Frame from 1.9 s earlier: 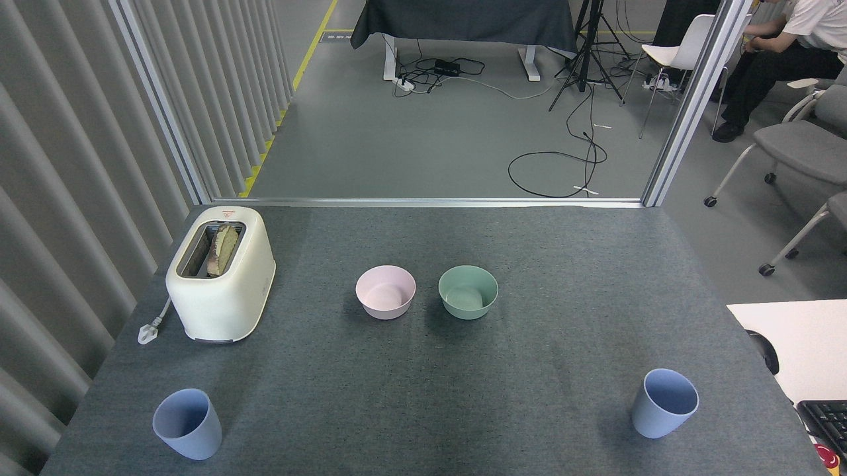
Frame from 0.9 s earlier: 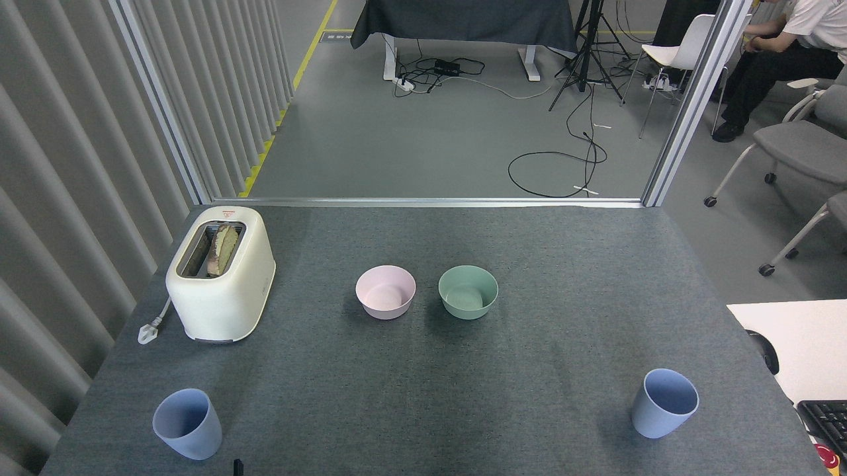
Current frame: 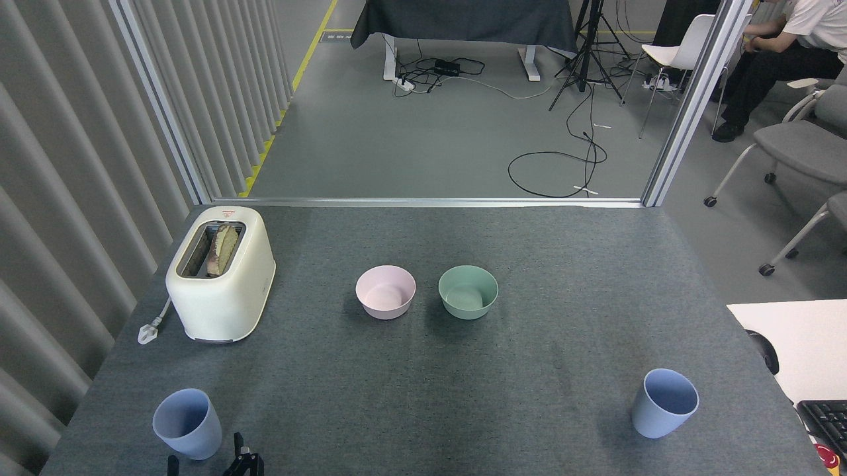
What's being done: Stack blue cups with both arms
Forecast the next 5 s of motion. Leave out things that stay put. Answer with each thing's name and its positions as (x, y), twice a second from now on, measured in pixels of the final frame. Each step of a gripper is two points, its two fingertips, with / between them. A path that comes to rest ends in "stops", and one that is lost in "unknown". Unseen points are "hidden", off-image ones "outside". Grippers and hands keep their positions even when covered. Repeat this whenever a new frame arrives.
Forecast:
blue cup: (188, 424) (191, 418) (187, 418) (184, 416) (183, 408) (331, 395) (391, 407) (421, 415) stops
left gripper: (173, 457)/(238, 435) (176, 446)/(240, 423) (162, 440)/(225, 417) (155, 432)/(218, 408) (163, 421)/(219, 399) (308, 403)/(363, 398) (366, 409)/(417, 416) (393, 410)/(447, 428) (389, 413)/(446, 433) (383, 428)/(442, 448) outside

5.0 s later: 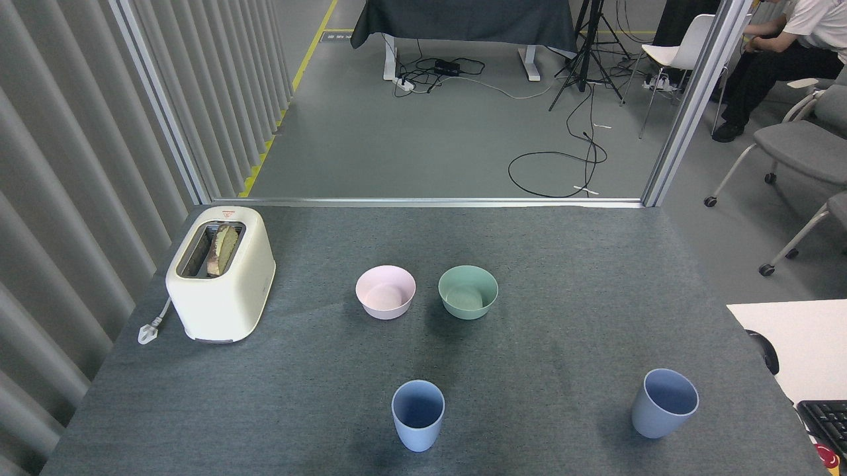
blue cup: (664, 403) (664, 403) (664, 403) (665, 402) (665, 400) (644, 389) (541, 342) (426, 347) (412, 373) (416, 376) (420, 386)
right gripper: outside outside (630, 434)/(695, 439) (633, 420)/(696, 427) (631, 405)/(692, 414) (609, 392)/(664, 399) (513, 350)/(565, 350) (398, 360)/(453, 352) (384, 387)/(439, 376) (388, 390)/(445, 378) (389, 400)/(447, 388)

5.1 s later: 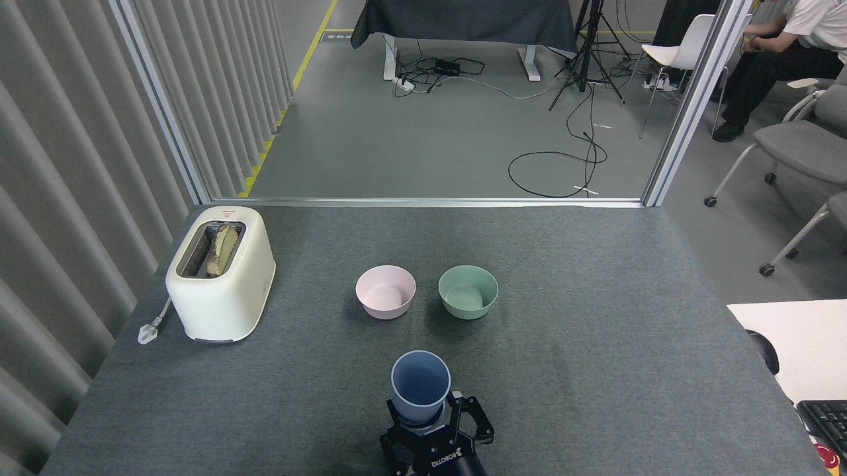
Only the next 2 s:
right gripper: (389, 402)/(447, 390) (384, 390)/(447, 366) (477, 350)/(545, 342) (547, 457)/(615, 452) outside

